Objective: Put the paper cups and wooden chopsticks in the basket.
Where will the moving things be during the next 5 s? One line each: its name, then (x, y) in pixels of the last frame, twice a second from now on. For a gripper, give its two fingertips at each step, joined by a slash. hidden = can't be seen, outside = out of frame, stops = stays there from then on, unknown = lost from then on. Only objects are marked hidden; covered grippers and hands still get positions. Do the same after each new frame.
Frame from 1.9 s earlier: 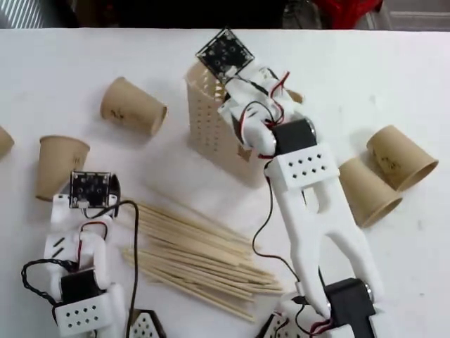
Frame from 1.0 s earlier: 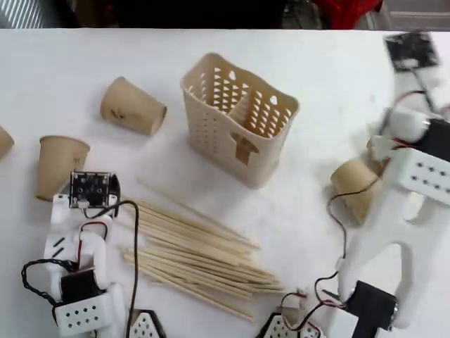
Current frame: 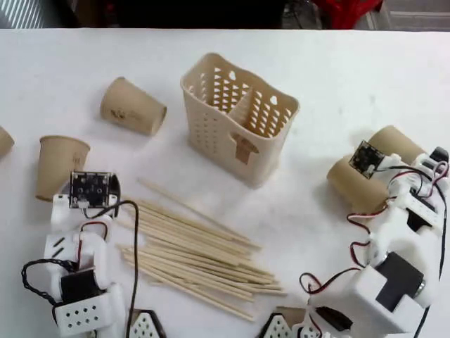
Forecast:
brown paper cup: (401, 158) (400, 167) (380, 159) (343, 125) (303, 86) (275, 68) (266, 84) (260, 109) (259, 117) stops
brown paper cup: (361, 188) (350, 193) (343, 199) (342, 199) (342, 199) (342, 199) (344, 199) stops
right gripper: (401, 177)/(437, 154) (402, 177)/(416, 166) (388, 165)/(397, 161) (358, 133)/(368, 132) (324, 95)/(333, 96) (299, 77)/(309, 79) (288, 88)/(298, 90) (281, 103)/(291, 104) (312, 144)/(334, 137) (351, 208)/(373, 184) (358, 228)/(376, 204)

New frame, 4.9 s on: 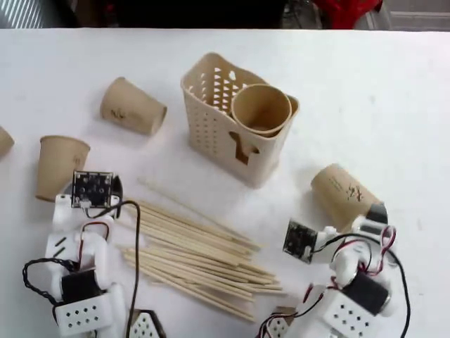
brown paper cup: (346, 198) (347, 197) (341, 200) (317, 161) (293, 122) (269, 83) (266, 76) (263, 95) (260, 110) stops
right gripper: (359, 230)/(378, 206) (355, 223)/(365, 197) (349, 218)/(356, 206) (332, 174)/(341, 166) (314, 131)/(325, 126) (297, 88)/(309, 86) (291, 76)/(302, 76) (284, 88)/(295, 89) (279, 104)/(289, 105) (273, 113)/(284, 114) (271, 108)/(284, 107)

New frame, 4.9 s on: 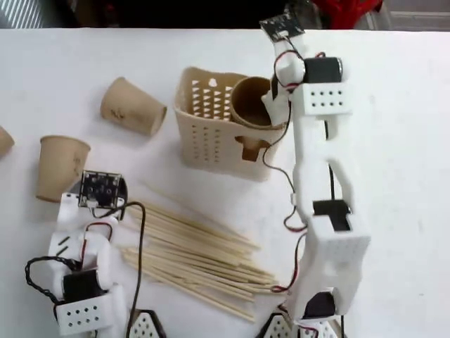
beige plastic basket: (231, 124) (232, 122) (230, 135) (229, 143) (231, 124) stops
brown paper cup: (256, 113) (258, 112) (256, 134) (255, 148) (258, 114) stops
brown paper cup: (257, 108) (259, 106) (257, 131) (255, 146) (259, 108) stops
brown paper cup: (1, 142) (1, 142) (1, 142) (1, 142) (1, 142) hidden hidden (1, 142) (0, 128) (0, 120) hidden
left gripper: (108, 187)/(119, 186) (108, 187)/(119, 186) (105, 186)/(116, 185) (102, 186)/(113, 184) (99, 182)/(111, 182) (11, 146)/(34, 142) outside outside outside (0, 137)/(3, 128) (0, 110)/(2, 105)
right gripper: (271, 108)/(283, 108) (274, 105)/(286, 104) (278, 136)/(290, 135) (275, 148)/(286, 146) (275, 111)/(288, 109) (299, 154)/(324, 144) (307, 201)/(337, 187) (311, 232)/(343, 216) (311, 229)/(340, 215) (311, 228)/(333, 218) (311, 227)/(323, 222)

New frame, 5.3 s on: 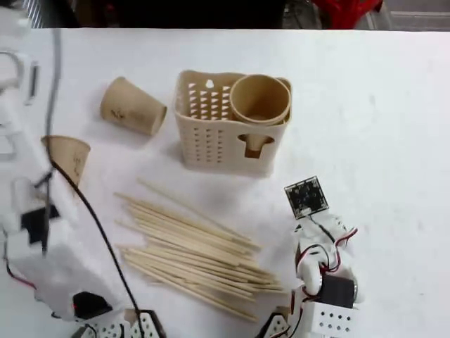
brown paper cup: hidden (185, 70) (235, 93) (240, 94) (248, 97) (257, 99) stops
brown paper cup: (132, 106) hidden (132, 106) (132, 106) (132, 106) (132, 106) (132, 106) (132, 106) (132, 106) (132, 107) (129, 136)
left gripper: (0, 76)/(6, 72) (155, 83)/(161, 88) (199, 91)/(204, 98) (201, 90)/(209, 102) (206, 86)/(218, 107) (210, 82)/(227, 113) (160, 84)/(182, 105) (97, 87)/(124, 93) (54, 91)/(86, 83) (93, 94)/(127, 86) (104, 116)/(121, 112)

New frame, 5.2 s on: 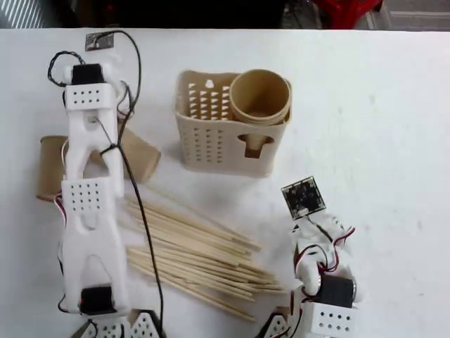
brown paper cup: (127, 150) (121, 142) (143, 81) (180, 78) (216, 75) (253, 72) (253, 73) (255, 83) (258, 97) stops
left gripper: (105, 127)/(114, 125) (101, 115)/(109, 113) (117, 75)/(126, 72) (159, 73)/(167, 73) (200, 71)/(207, 73) (242, 69)/(248, 74) (240, 69)/(246, 74) (237, 68)/(248, 79) (218, 67)/(237, 87) (201, 75)/(225, 92) (186, 84)/(210, 97)

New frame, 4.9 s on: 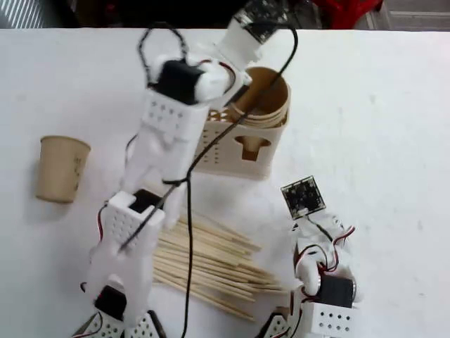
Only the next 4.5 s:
brown paper cup: (62, 168) (62, 168) (60, 168) (54, 173) (47, 191) (49, 208) (53, 212) (61, 219) (63, 218) (53, 196)
left gripper: (211, 82)/(234, 99) (85, 90)/(113, 89) (57, 124)/(84, 117) (33, 149)/(56, 139) (14, 170)/(29, 166) (10, 196)/(21, 198) (12, 198)/(26, 205) (15, 200)/(36, 215) (27, 198)/(45, 209) (34, 183)/(42, 181)

